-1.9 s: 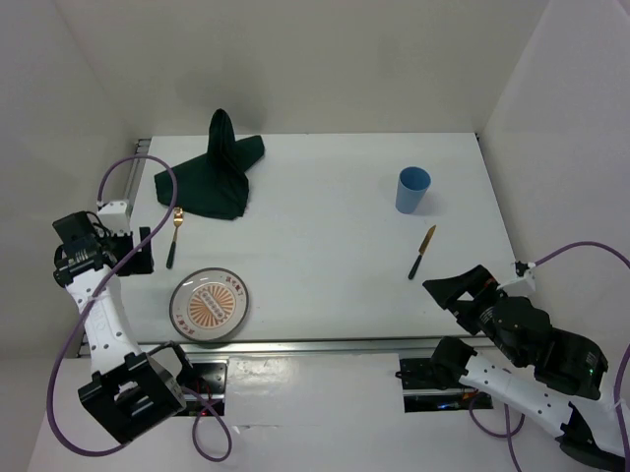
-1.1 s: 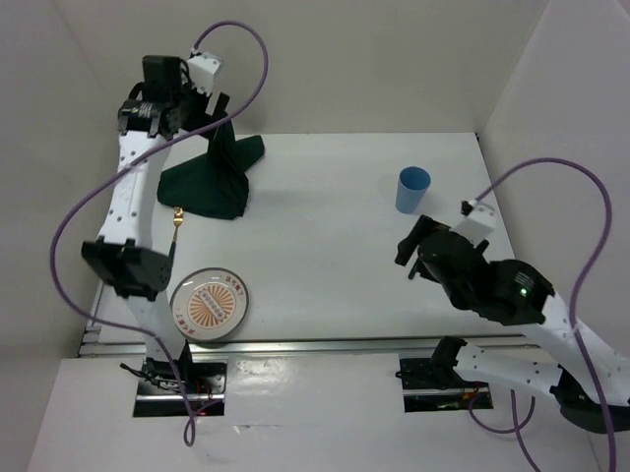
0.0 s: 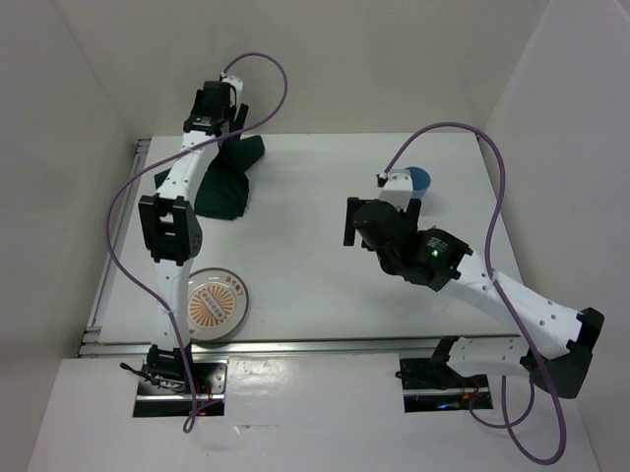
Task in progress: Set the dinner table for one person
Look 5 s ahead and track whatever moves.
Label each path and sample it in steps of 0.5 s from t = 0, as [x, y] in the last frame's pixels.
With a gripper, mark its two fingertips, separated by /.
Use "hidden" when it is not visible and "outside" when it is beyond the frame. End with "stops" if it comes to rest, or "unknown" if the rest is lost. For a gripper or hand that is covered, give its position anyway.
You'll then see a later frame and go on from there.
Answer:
dark green cloth placemat: [213, 177] [214, 177] [218, 182] [215, 199] [215, 219] [215, 225] [211, 231] [216, 218] [237, 208] [286, 238] [300, 249]
gold fork with dark handle: hidden hidden [174, 237] [171, 241] [158, 249] hidden [142, 290] [144, 287] stops
robot's left gripper: [202, 122]/[231, 131] [226, 132]/[241, 135] [228, 133]/[228, 133] [223, 181]/[223, 181] [206, 229]/[206, 229] [206, 235]/[206, 235] [211, 240]/[211, 240] [194, 213]/[194, 213] [160, 167]/[160, 167] [194, 215]/[194, 215] [222, 224]/[222, 224]
robot's right gripper: [351, 222]/[391, 223] [350, 215]/[390, 215] [348, 215]/[389, 213] [309, 216]/[344, 214] [286, 184]/[314, 191] [271, 184]/[296, 194] [270, 189]/[277, 194] [287, 191]/[287, 191] [325, 135]/[325, 135] [369, 180]/[369, 180] [367, 202]/[367, 202]

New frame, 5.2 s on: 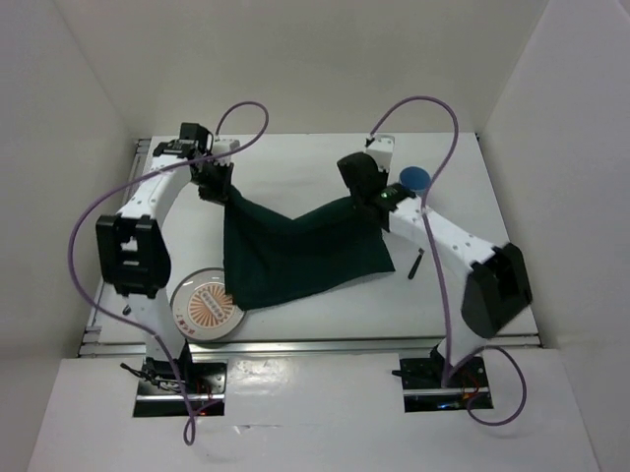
dark green cloth placemat: [300, 249] [303, 222] [303, 221] [303, 221] [303, 221] [302, 219] [301, 219] [304, 222] [303, 227] stops
robot's left gripper: [232, 206]/[232, 206] [208, 186]/[234, 183] [202, 224]/[229, 224] [215, 238]/[236, 241] [231, 241]/[231, 241] [230, 237]/[230, 237] [229, 235]/[229, 235] [228, 240]/[228, 240] [226, 250]/[226, 250] [209, 244]/[228, 249] [158, 218]/[193, 225]
robot's right gripper: [370, 186]/[370, 186] [338, 151]/[362, 152] [350, 222]/[377, 224] [360, 252]/[386, 259] [354, 250]/[369, 255] [341, 222]/[341, 222] [350, 238]/[362, 240] [373, 248]/[390, 253] [382, 263]/[382, 263] [378, 253]/[398, 258] [308, 248]/[328, 244]

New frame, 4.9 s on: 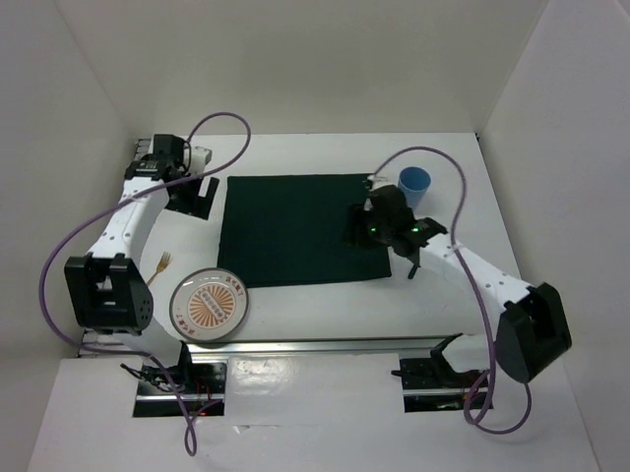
plate with orange pattern: [209, 305] [209, 305] [206, 307] [236, 275] [290, 207] [300, 231] stops
gold fork with dark handle: [147, 284] [147, 284] [147, 284] [147, 284] [147, 284] [147, 284] [147, 284] [147, 284] [147, 284] [148, 284] [153, 257]
robot's left gripper: [173, 209]/[206, 217] [135, 262]/[171, 265] [127, 272]/[163, 273] [123, 270]/[159, 272] [123, 270]/[159, 272] [124, 271]/[160, 272] [118, 274]/[154, 279] [124, 284]/[153, 303] [125, 286]/[150, 300] [138, 295]/[146, 298] [150, 290]/[150, 290]
robot's right gripper: [341, 239]/[362, 238] [249, 284]/[264, 282] [240, 300]/[243, 300] [254, 279]/[254, 279] [323, 223]/[323, 223] [329, 246]/[329, 247] [328, 239]/[338, 248] [336, 226]/[349, 233] [341, 215]/[355, 221] [343, 206]/[357, 212] [347, 204]/[362, 210]

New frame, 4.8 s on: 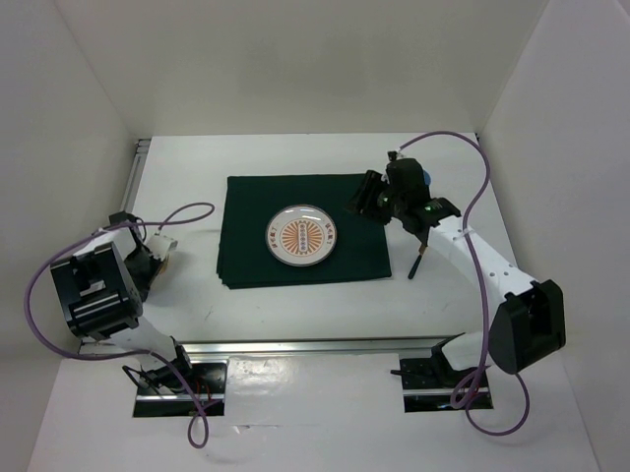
gold fork with dark handle: [149, 284] [159, 218] [225, 227] [249, 234] stops
gold knife with dark handle: [422, 253] [422, 253] [422, 253] [422, 253] [422, 253] [422, 253] [422, 253] [424, 255] [416, 199] [373, 198] [355, 223]
robot's left gripper: [143, 297]/[144, 298] [153, 239]/[154, 239] [239, 235]/[239, 235] [249, 244]/[249, 244] [249, 247]/[250, 247] [241, 242]/[260, 241] [234, 227]/[257, 229] [219, 221]/[243, 224] [211, 218]/[236, 220] [199, 222]/[225, 224] [196, 224]/[222, 226]
robot's right gripper: [344, 205]/[359, 211] [356, 206]/[373, 212] [367, 214]/[386, 220] [372, 216]/[391, 222] [374, 219]/[393, 225] [399, 250]/[426, 263] [410, 264]/[428, 274] [417, 258]/[417, 258] [444, 210]/[445, 210] [362, 221]/[363, 221] [354, 238]/[355, 238]

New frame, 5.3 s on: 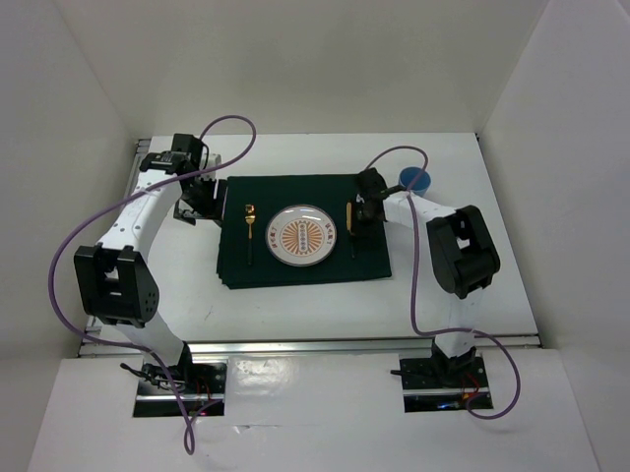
blue plastic cup: [412, 190] [412, 190] [412, 190] [409, 189] [397, 173] [374, 162] [353, 174] stops
robot's left gripper: [195, 223]/[221, 224] [195, 223]/[221, 224] [192, 223]/[218, 225] [189, 227]/[216, 230] [189, 227]/[215, 229] [188, 227]/[215, 230] [187, 229]/[214, 231] [187, 228]/[214, 231] [180, 234]/[207, 236] [165, 245]/[195, 246] [164, 241]/[197, 242]
robot's right gripper: [352, 238]/[354, 238] [348, 236]/[366, 238] [425, 137]/[447, 144] [420, 178]/[435, 184] [429, 179]/[429, 179] [370, 148]/[370, 148] [368, 168]/[368, 168] [357, 168]/[379, 168] [407, 121]/[444, 126] [400, 231]/[434, 239] [415, 248]/[448, 260]

